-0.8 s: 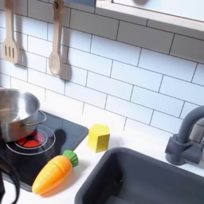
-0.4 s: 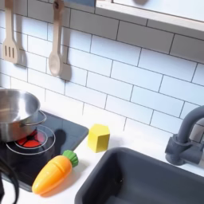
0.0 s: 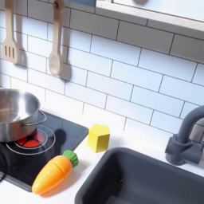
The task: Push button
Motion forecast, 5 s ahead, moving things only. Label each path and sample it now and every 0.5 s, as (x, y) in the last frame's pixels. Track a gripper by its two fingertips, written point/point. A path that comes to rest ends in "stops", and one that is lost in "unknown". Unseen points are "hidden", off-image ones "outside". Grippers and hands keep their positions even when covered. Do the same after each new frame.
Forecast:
black robot gripper: outside outside outside outside (2, 49)/(4, 48) (5, 30)/(9, 29) (8, 11)/(13, 11) outside outside outside outside

